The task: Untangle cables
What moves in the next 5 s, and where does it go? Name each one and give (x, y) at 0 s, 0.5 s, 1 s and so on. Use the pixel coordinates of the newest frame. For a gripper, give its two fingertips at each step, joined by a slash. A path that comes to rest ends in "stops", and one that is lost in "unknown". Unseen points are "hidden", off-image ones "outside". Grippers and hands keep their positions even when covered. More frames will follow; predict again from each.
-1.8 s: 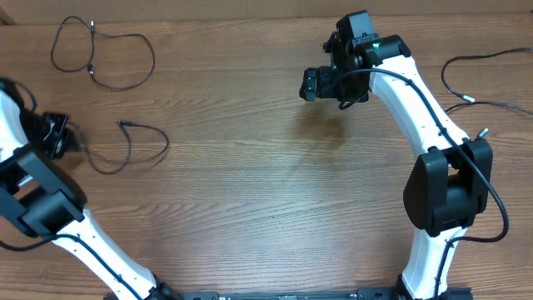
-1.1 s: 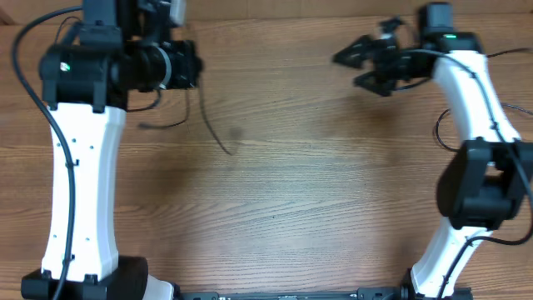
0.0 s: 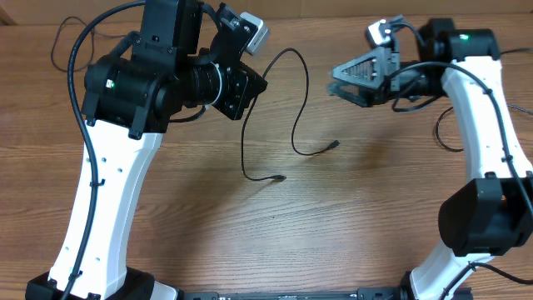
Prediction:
plain black cable: (283, 118) (283, 118) (282, 117) (281, 114) (279, 114) (280, 116) (284, 118) (350, 130) (401, 151) (448, 174) (488, 192)
robot's left gripper: (265, 85)/(265, 85) (268, 91)/(269, 91) (268, 86)/(268, 86) (266, 80)/(266, 80) (262, 78)/(262, 78) (263, 82)/(263, 82) (239, 76)/(284, 92) (208, 75)/(261, 89) (210, 75)/(262, 87) (209, 79)/(262, 90) (208, 83)/(261, 95)
robot's right gripper: (332, 77)/(326, 88) (282, 60)/(279, 75) (271, 39)/(279, 73) (265, 48)/(269, 68) (265, 48)/(267, 60) (266, 52)/(266, 52) (296, 54)/(296, 54) (416, 96)/(416, 96) outside outside outside

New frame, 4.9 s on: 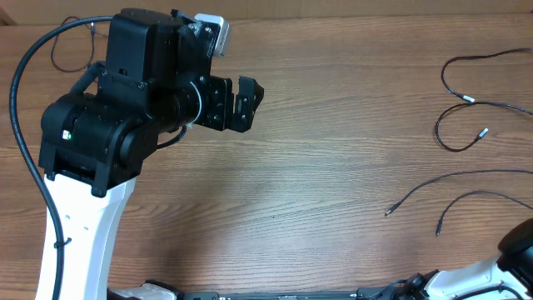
plain black cable: (483, 190) (500, 198) (506, 197) stops
black cable with white tag: (101, 53) (101, 53) (101, 53) (101, 53) (101, 53) (101, 53) (101, 53) (101, 53) (137, 85) (163, 106) (173, 110)
robot's left gripper: (209, 82)/(261, 93) (208, 84)/(260, 95) (208, 84)/(260, 95) (195, 84)/(249, 86) (126, 82)/(169, 62) (107, 39)/(145, 23) (134, 58)/(160, 49) (149, 60)/(150, 60) (155, 78)/(155, 78) (197, 104)/(206, 102) (146, 76)/(177, 63)
robot's right gripper: outside outside outside outside (360, 49)/(385, 68) (287, 84)/(322, 87) (347, 92)/(383, 105) (352, 90)/(387, 104) stops

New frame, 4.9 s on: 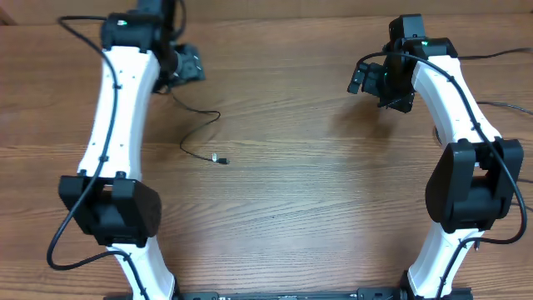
black cable with white tag: (173, 110) (173, 110) (173, 110) (173, 110) (173, 110) (172, 109) (185, 107) (230, 112) (259, 117) stops
robot's left gripper: (162, 82)/(193, 73) (150, 81)/(176, 69) (166, 88)/(176, 83) (165, 82)/(175, 77) (164, 81)/(172, 78) (167, 82)/(168, 82) (175, 59)/(175, 59) (235, 48)/(235, 48) (248, 54)/(248, 54) (261, 60)/(261, 60) (259, 59)/(259, 58)
robot's right gripper: (352, 90)/(387, 103) (352, 90)/(387, 103) (352, 90)/(387, 103) (352, 90)/(387, 103) (352, 90)/(387, 103) (352, 90)/(387, 103) (351, 87)/(386, 100) (314, 87)/(333, 100) (283, 88)/(295, 79) (257, 83)/(275, 69) (266, 76)/(271, 72)

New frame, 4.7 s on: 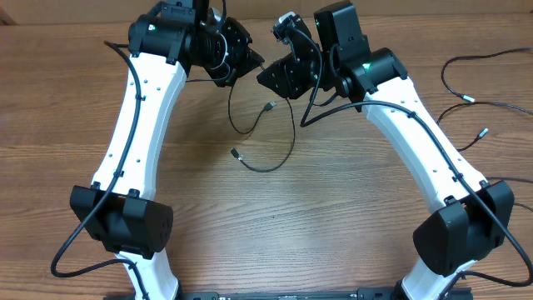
black cable with white tag: (261, 119) (258, 115) (263, 107) (302, 81) (342, 69) (326, 90) (364, 93) (371, 62) (376, 58) (381, 56) (381, 56)
robot's left gripper: (261, 59)/(261, 59) (259, 59)/(259, 58) (228, 70)/(251, 45) (220, 82)/(250, 59) (216, 85)/(246, 63) (176, 100)/(211, 73) (170, 102)/(206, 75) (171, 102)/(207, 75) (180, 102)/(217, 77) stops
robot's right gripper: (262, 78)/(274, 70) (267, 75)/(268, 74) (276, 69)/(276, 69) (324, 12)/(324, 12) (376, 3)/(376, 3) (349, 32)/(349, 32) (409, 34)/(409, 34) outside outside (430, 16)/(452, 32) (400, 40)/(425, 60)

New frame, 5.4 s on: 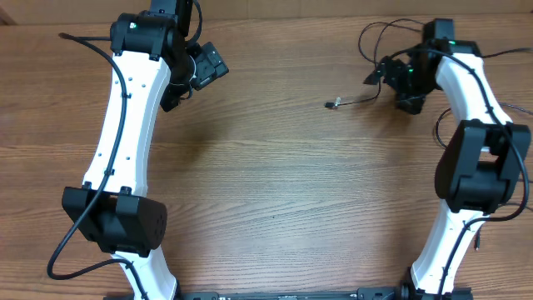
black cable with white tag: (381, 56) (381, 55) (381, 54) (385, 47) (396, 43) (391, 44) (395, 47) (398, 43) (395, 46) (390, 46) (380, 44)
robot's right gripper: (367, 83)/(395, 104) (346, 92)/(361, 103) (353, 93)/(362, 100) (360, 63)/(360, 63) (388, 21)/(388, 21) (365, 34)/(374, 50) (390, 30)/(401, 49) (401, 24)/(407, 32) (351, 21)/(380, 41) (329, 29)/(345, 59) outside/(335, 16)

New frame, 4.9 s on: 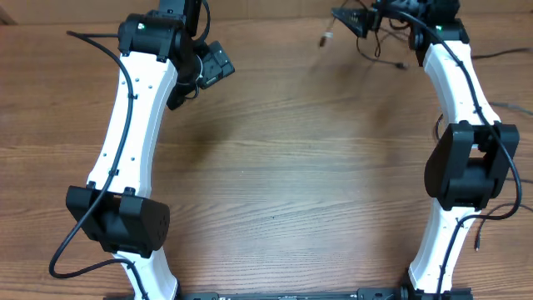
black cable with white tag: (379, 38) (384, 66) (384, 66) (384, 66) (385, 66) (386, 68) stops
robot's right gripper: outside/(331, 11) outside/(332, 30) (354, 33)/(369, 61) (399, 61)/(408, 68) (404, 92)/(404, 92) (399, 105)/(399, 105) (407, 71)/(437, 92) (448, 75)/(485, 106) (457, 139)/(503, 176) (443, 174)/(490, 209) (441, 153)/(490, 182)

